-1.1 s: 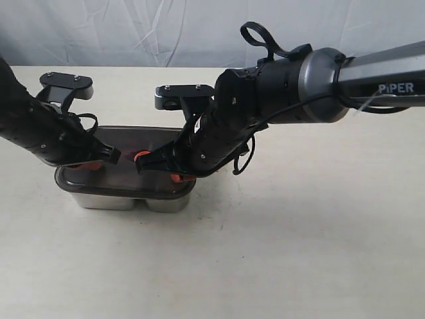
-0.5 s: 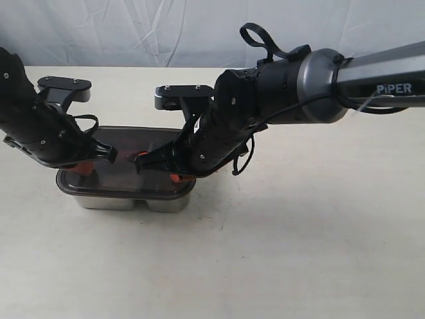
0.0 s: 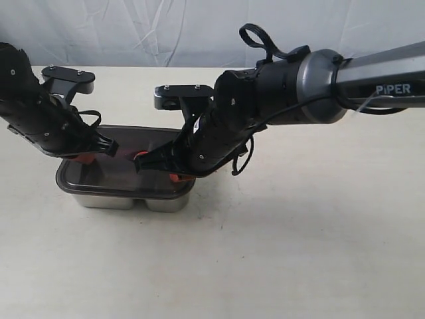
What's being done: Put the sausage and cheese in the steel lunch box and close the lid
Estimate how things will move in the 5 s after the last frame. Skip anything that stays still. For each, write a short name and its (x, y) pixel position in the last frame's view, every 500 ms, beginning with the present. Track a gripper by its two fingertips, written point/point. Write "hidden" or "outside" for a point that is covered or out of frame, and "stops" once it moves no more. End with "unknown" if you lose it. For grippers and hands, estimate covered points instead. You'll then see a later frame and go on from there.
robot's left gripper: (89, 158)/(89, 158) (60, 64)/(61, 64) outside outside outside outside outside outside outside outside outside
robot's right gripper: (174, 180)/(174, 180) (178, 118)/(178, 118) (288, 120)/(288, 120) (316, 159)/(316, 159) outside outside outside outside outside stops

